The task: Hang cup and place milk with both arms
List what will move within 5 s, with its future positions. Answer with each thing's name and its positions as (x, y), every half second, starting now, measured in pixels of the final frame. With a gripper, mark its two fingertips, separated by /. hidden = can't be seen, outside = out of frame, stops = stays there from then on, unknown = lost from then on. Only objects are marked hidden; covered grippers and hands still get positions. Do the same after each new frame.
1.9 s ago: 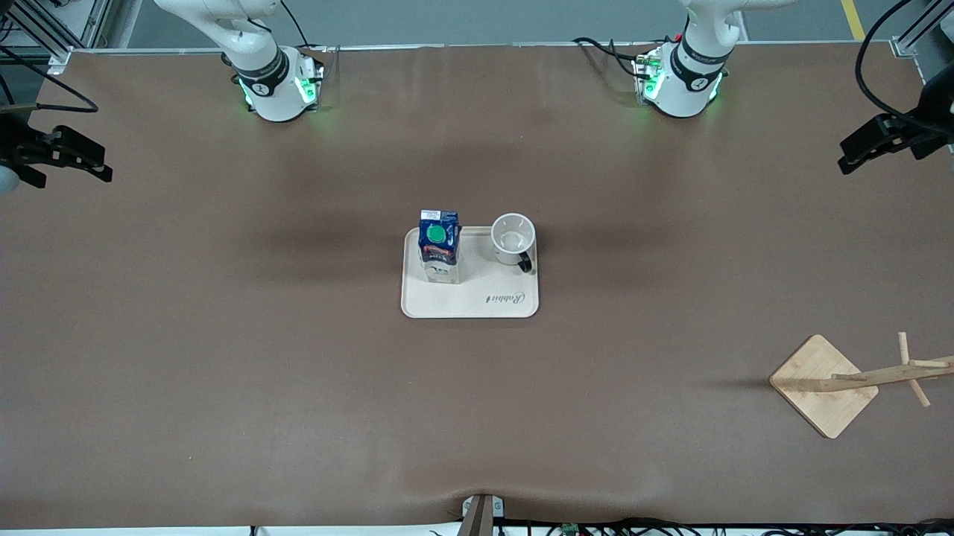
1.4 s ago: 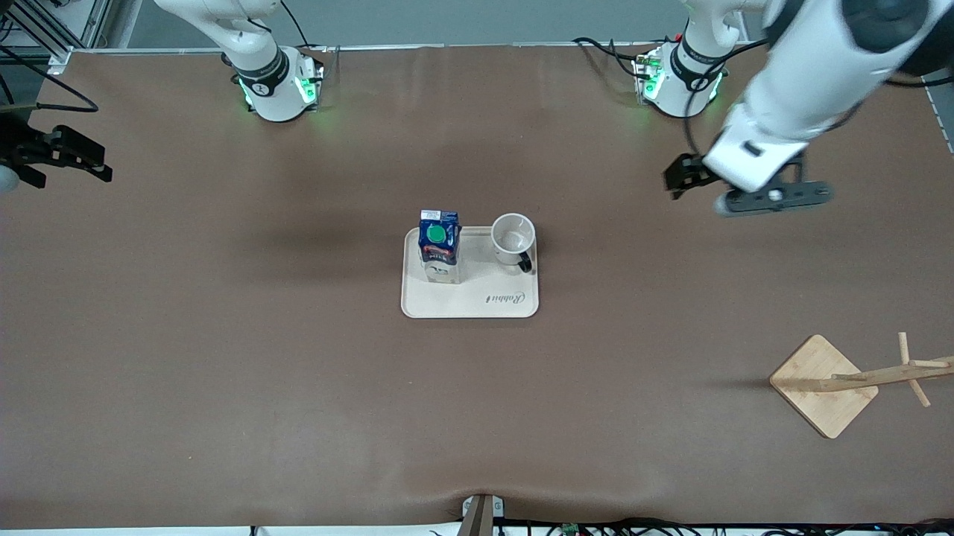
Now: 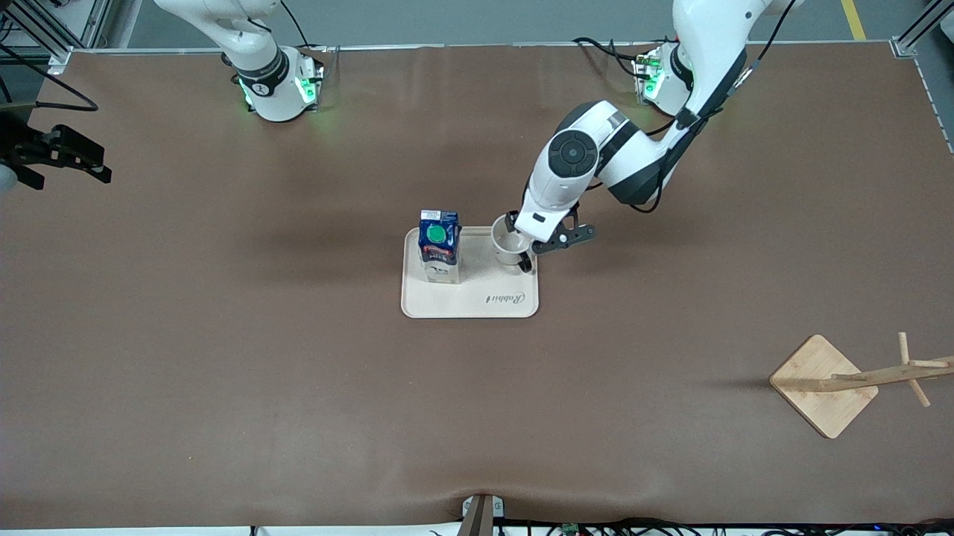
white smiley mug: (513, 240) (511, 247) (510, 255) (584, 282) (674, 313) (754, 335) (805, 328) (855, 322) (870, 320) (886, 327) (890, 338)
robot's left gripper: (518, 226)/(552, 216) (521, 227)/(539, 221) (527, 240)/(529, 239) (579, 274)/(582, 273) (677, 305)/(680, 303) (787, 322)/(790, 321) (831, 331)/(835, 330) (883, 309)/(887, 309) (899, 307)/(902, 306) (912, 313)/(916, 312) (914, 322)/(917, 321)
robot's right gripper: (45, 184)/(107, 178) (52, 186)/(115, 178) (54, 188)/(116, 180) (90, 209)/(147, 200) (119, 224)/(173, 216) (218, 227)/(268, 222) (356, 225)/(403, 222) (408, 226)/(453, 226) (411, 230)/(455, 230) (425, 233)/(468, 232) (426, 238)/(459, 238)

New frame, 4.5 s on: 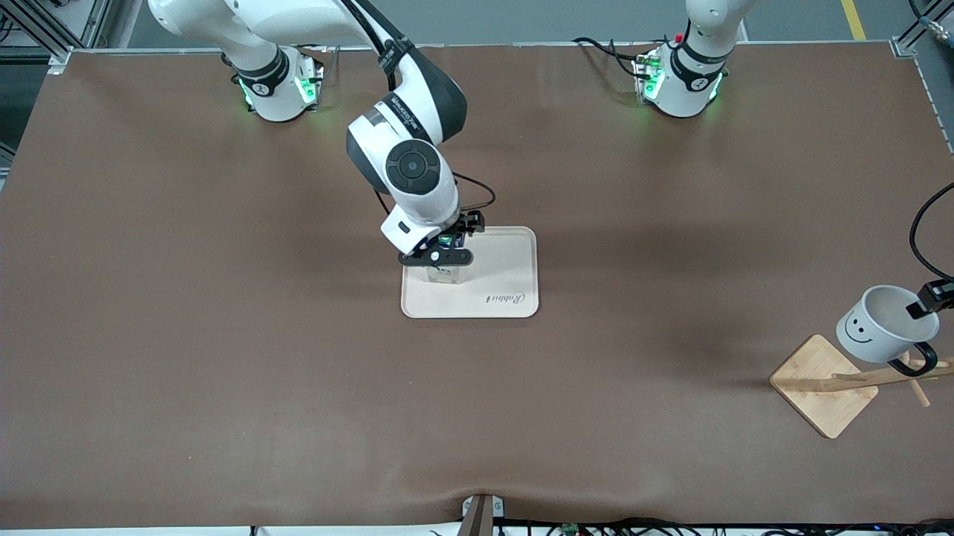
white smiley mug: (885, 326) (890, 336) (895, 368) stops
blue and white milk carton: (443, 247) (441, 252) (362, 244) (267, 240) (221, 243) (199, 245) (198, 245) (200, 242) (202, 238) stops
robot's left gripper: (912, 312)/(916, 311) (914, 322)/(917, 321) (907, 324)/(911, 323) (894, 327)/(931, 322) (891, 297)/(948, 294) (883, 283)/(943, 280) (890, 261)/outside (896, 238)/outside (871, 199)/(944, 195) (840, 177)/(909, 173) (842, 178)/(909, 173)
robot's right gripper: (425, 233)/(468, 232) (427, 238)/(459, 238) (357, 236)/(389, 242) (238, 230)/(272, 236) (170, 237)/(199, 237) (164, 240)/(190, 237) (161, 238)/(186, 235) (162, 236)/(187, 235) (157, 235)/(191, 235) (130, 235)/(170, 234) (75, 258)/(130, 248)

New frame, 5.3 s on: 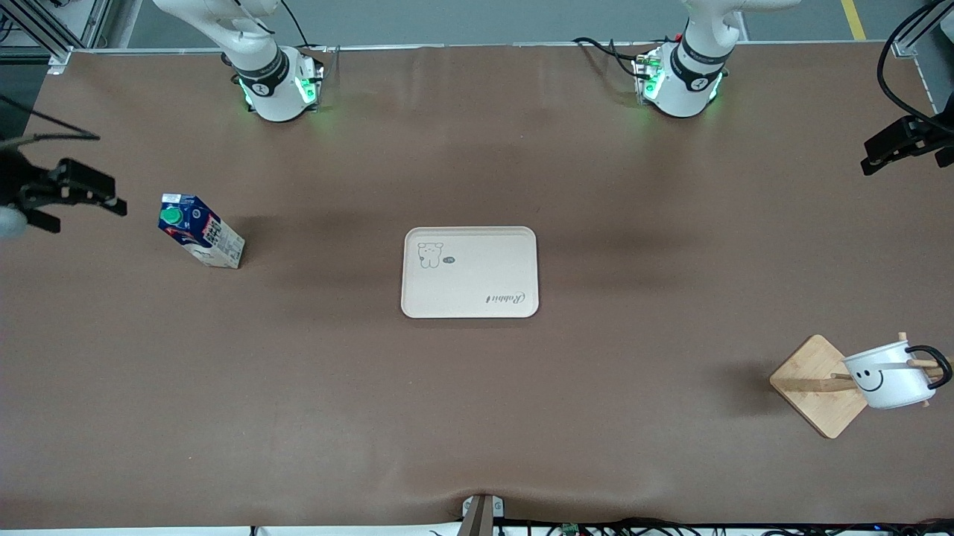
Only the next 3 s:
robot's left gripper: (864, 169)/(932, 161) (863, 170)/(932, 163) (845, 172)/(911, 167) (804, 172)/(868, 166) (807, 171)/(871, 165) (813, 175)/(877, 169) (818, 176)/(883, 169)
robot's right gripper: (61, 226)/(122, 211) (65, 158)/(127, 144) (61, 168)/(123, 156) (51, 161)/(114, 149) stops

